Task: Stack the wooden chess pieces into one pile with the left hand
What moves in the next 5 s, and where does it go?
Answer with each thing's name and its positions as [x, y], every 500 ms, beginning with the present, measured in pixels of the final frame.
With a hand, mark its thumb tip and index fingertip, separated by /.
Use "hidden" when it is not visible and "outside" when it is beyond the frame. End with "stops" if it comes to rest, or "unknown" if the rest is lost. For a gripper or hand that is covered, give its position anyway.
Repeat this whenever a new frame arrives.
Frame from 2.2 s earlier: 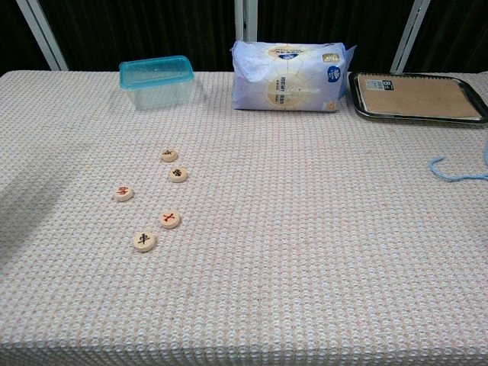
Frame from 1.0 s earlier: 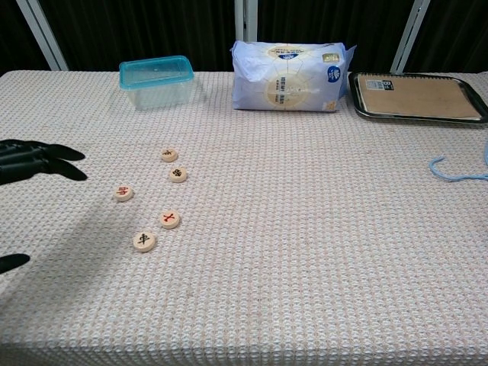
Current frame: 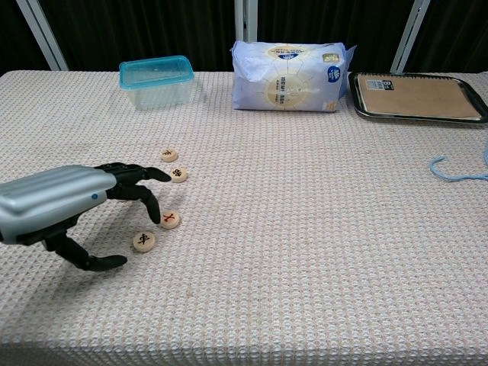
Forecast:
wooden chess piece with black chariot character: [144, 242] [144, 242] [143, 244] [141, 244] [133, 224] [120, 190] [115, 191] [120, 191] stops
left robot hand: [126, 260]/[158, 223] [132, 254]/[157, 227] [132, 252]/[148, 232] [131, 251]/[144, 232] [123, 230]/[135, 212] [111, 196]/[120, 179] [107, 197]/[114, 181] [112, 197]/[119, 181] [113, 195]/[122, 179] [116, 192]/[131, 172] [140, 201]/[158, 179]

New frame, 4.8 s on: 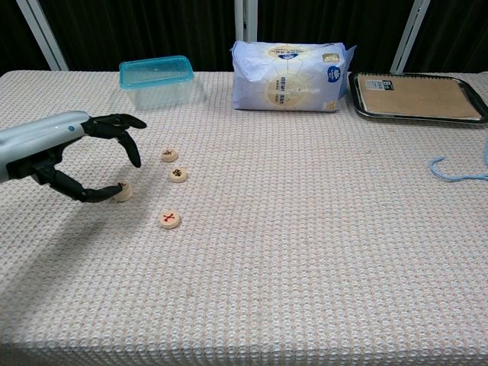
wooden chess piece with red cross-like character: [170, 220] [170, 220] [170, 220] [169, 220] [169, 217] [146, 184] [127, 181] [123, 183] stops
left robot hand: [122, 188]/[139, 166] [164, 219]/[184, 197] [159, 226]/[176, 207] [162, 230]/[176, 212] [165, 226]/[177, 210] [143, 192]/[154, 177] [125, 189]/[135, 175] [120, 191]/[131, 177] [118, 193]/[129, 178] [117, 193]/[128, 178] [125, 184]/[140, 166]

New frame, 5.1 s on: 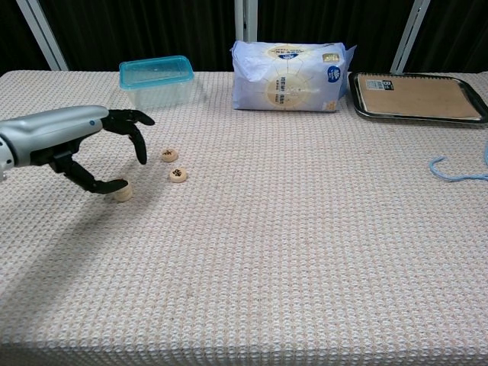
wooden chess piece with dense black character: [178, 175] [178, 175] [178, 175] [178, 175] [178, 172] [163, 152] [110, 166] [113, 178] [118, 179] stops
left robot hand: [127, 182]/[143, 163] [174, 173]/[189, 156] [178, 178]/[190, 163] [177, 183]/[186, 170] [178, 180]/[185, 167] [162, 160]/[172, 147] [109, 176]/[119, 161] [113, 187]/[122, 173] [118, 187]/[127, 174] stops

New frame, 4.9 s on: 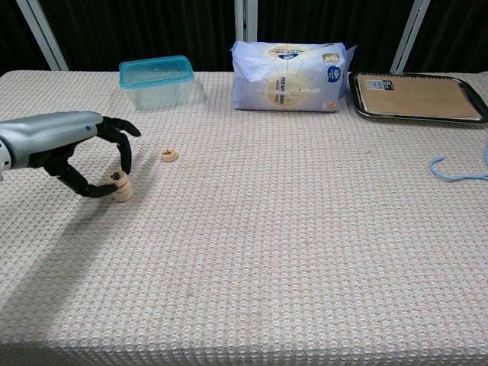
wooden chess piece with thin black character: [169, 155] [169, 155] [169, 155] [169, 155] [169, 155] [169, 155] [168, 156] [168, 157] [166, 143] [116, 156] [117, 167]
left robot hand: [117, 187]/[127, 173] [117, 187]/[128, 172] [135, 166]/[154, 142] [166, 152]/[179, 133] [168, 156]/[177, 141] [166, 160]/[171, 149] [166, 160]/[172, 148] [168, 164]/[172, 151] [166, 150]/[170, 137] [114, 163]/[122, 149] [114, 177]/[123, 161]

